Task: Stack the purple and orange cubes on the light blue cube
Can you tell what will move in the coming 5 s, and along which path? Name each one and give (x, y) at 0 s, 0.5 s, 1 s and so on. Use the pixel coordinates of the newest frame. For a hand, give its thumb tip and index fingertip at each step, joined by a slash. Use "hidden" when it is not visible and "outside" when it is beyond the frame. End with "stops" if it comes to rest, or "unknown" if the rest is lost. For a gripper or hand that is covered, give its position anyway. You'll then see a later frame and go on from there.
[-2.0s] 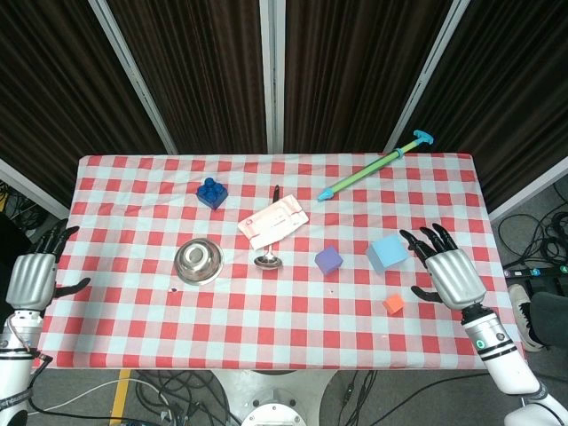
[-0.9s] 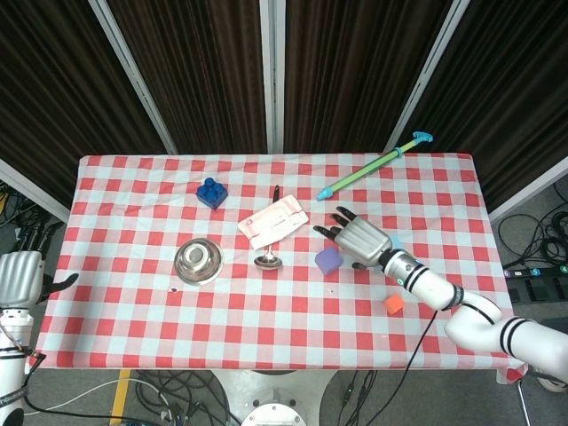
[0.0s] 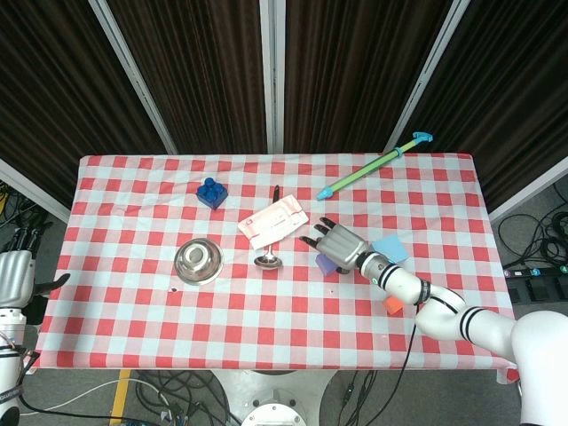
purple cube: (329, 261) (331, 257) (358, 237) (390, 240) (405, 244) (404, 246) (399, 249) stops
right robot hand: (337, 270)/(300, 237) (337, 264)/(302, 232) (367, 246)/(331, 207) (399, 250)/(365, 209) (413, 253)/(379, 214) (412, 255)/(378, 217) (406, 257)/(373, 221) (405, 257)/(371, 222) (403, 256)/(370, 222) (406, 257)/(367, 216) (399, 296)/(351, 259)

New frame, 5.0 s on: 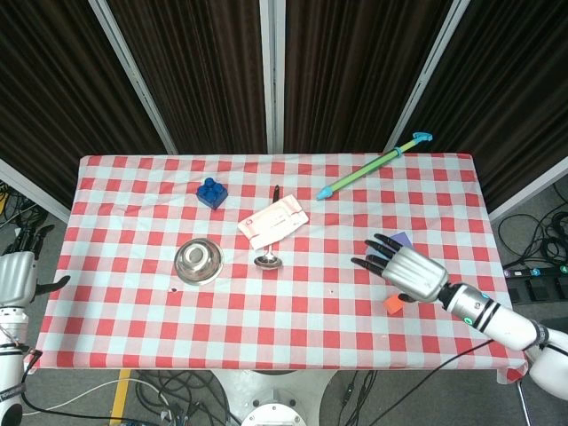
orange cube: (393, 304) (393, 304) (393, 304) (393, 304) (393, 304) (393, 304) (393, 304) (390, 302) (377, 302) hidden hidden
left robot hand: (69, 277)/(53, 225) (73, 278)/(58, 226) (71, 277)/(55, 226) (70, 276)/(53, 225) (68, 275)/(50, 225) (66, 275)/(48, 225) (65, 275)/(46, 225) (64, 275)/(45, 225) (60, 274)/(38, 224) (59, 273)/(33, 223) (60, 273)/(31, 223)
right robot hand: (399, 296)/(351, 259) (412, 312)/(367, 278) (408, 316)/(363, 283) (402, 317)/(359, 286) (399, 315)/(356, 286) (397, 315)/(355, 286) (395, 314)/(354, 285) (391, 312)/(351, 284) (378, 312)/(338, 285) (370, 291)/(323, 262) (377, 262)/(330, 228)

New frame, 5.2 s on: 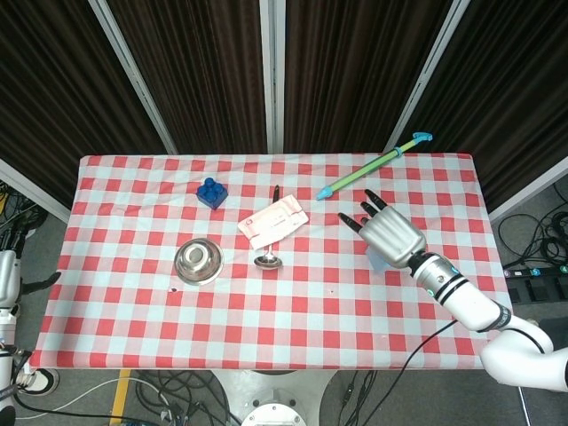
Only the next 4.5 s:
orange cube: hidden hidden (396, 240) (398, 240) (407, 240) stops
left robot hand: (60, 273)/(30, 224) (62, 274)/(34, 224) (62, 276)/(34, 225) (61, 277)/(33, 227) (61, 278)/(34, 228) (60, 278)/(34, 228) (60, 278)/(33, 228) (61, 277)/(34, 227) (61, 276)/(33, 226) (66, 275)/(44, 226)
right robot hand: (383, 249)/(339, 214) (400, 247)/(358, 209) (397, 249)/(357, 212) (398, 250)/(360, 214) (407, 249)/(369, 214) (408, 251)/(370, 216) (405, 250)/(368, 216) (405, 251)/(368, 217) (403, 253)/(360, 213) (426, 268)/(392, 219)

